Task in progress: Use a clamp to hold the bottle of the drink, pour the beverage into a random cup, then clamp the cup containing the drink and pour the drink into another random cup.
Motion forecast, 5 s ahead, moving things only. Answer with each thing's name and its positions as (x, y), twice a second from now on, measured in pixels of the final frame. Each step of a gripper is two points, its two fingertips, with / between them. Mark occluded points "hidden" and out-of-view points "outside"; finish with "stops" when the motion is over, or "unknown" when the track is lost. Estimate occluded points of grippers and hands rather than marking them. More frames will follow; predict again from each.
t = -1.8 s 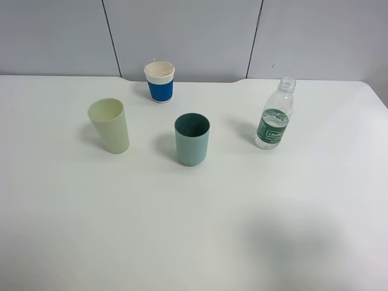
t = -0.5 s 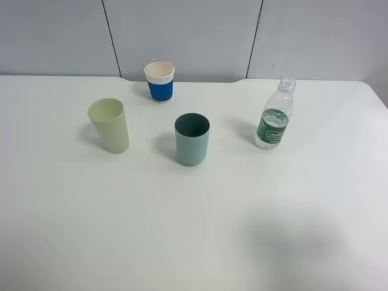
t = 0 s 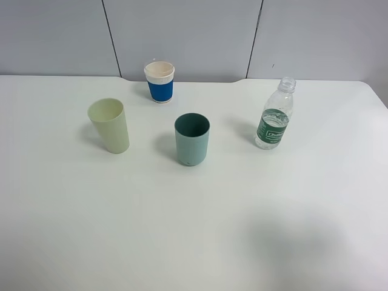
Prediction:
right gripper: outside outside outside outside (373, 116)/(387, 106) (331, 122)/(348, 109) (286, 131)/(304, 115) (266, 140)/(285, 125) (253, 136)/(281, 122) (249, 125)/(283, 114) (253, 123)/(283, 114)

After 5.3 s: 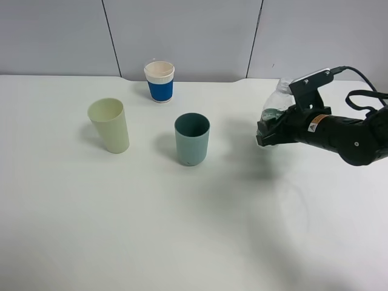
clear plastic bottle with green label: (275, 116) (277, 115) (282, 96) (278, 85) (260, 78) (243, 71) (240, 78) (238, 87) hidden (240, 78) (240, 75)
right gripper: (258, 126)/(283, 118) (260, 125)/(285, 117) (263, 107)/(290, 100) (259, 97)/(286, 88) (243, 91)/(269, 80) (226, 84)/(253, 71) (225, 91)/(249, 74) (225, 100)/(247, 78) (229, 100)/(245, 71) (235, 97)/(244, 63) (242, 94)/(242, 58)

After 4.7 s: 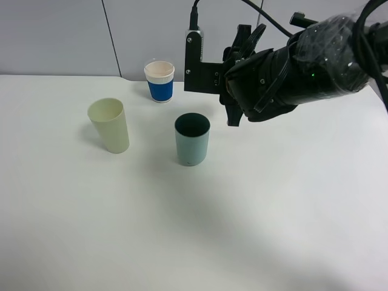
clear plastic bottle with green label: (240, 78) (240, 74) (239, 72) (239, 69) (239, 68) (238, 67) (238, 65) (239, 63) (240, 62) (241, 61) (241, 60)
right gripper: (238, 96)/(244, 61) (245, 92)/(241, 57) (249, 89)/(239, 55) (251, 84)/(238, 52) (251, 83)/(238, 51) (252, 81)/(237, 50) (253, 77)/(236, 47) (254, 74)/(236, 45) (256, 72)/(236, 43) (258, 69)/(235, 42) (260, 65)/(234, 40)

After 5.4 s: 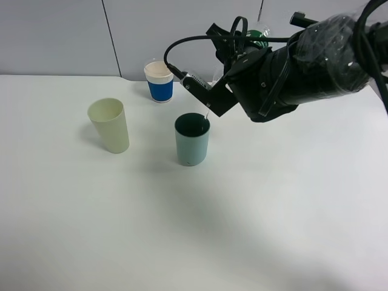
clear plastic bottle with green label: (242, 58) (235, 62) hidden (239, 74) (251, 53) (262, 44) (271, 52) (264, 80) (255, 109) (254, 114) (252, 117)
right gripper: (262, 62)/(232, 39) (246, 76)/(236, 47) (229, 91)/(245, 64) (225, 84)/(251, 69) (236, 57)/(262, 45) (244, 48)/(272, 39) (251, 64)/(279, 56) (246, 91)/(272, 84) (239, 119)/(263, 112) (238, 123)/(262, 115) (233, 129)/(261, 117)

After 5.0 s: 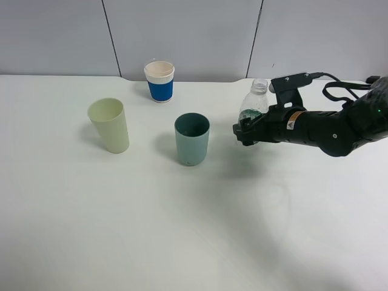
right gripper: (233, 129)/(261, 117) (234, 117)/(257, 107) (261, 55)/(287, 43) (371, 27)/(387, 13) outside outside outside outside outside outside outside

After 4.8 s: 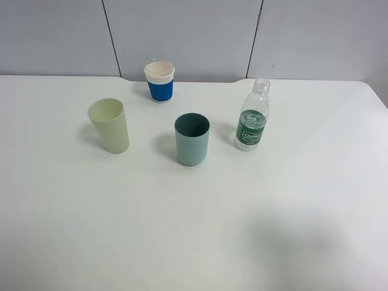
left gripper: outside outside outside outside (48, 198)/(2, 163) (84, 198)/(40, 165) (129, 196)/(88, 166) (154, 183)/(114, 156) (171, 175)/(132, 150) (184, 170)/(145, 147) (195, 166)/(157, 144)

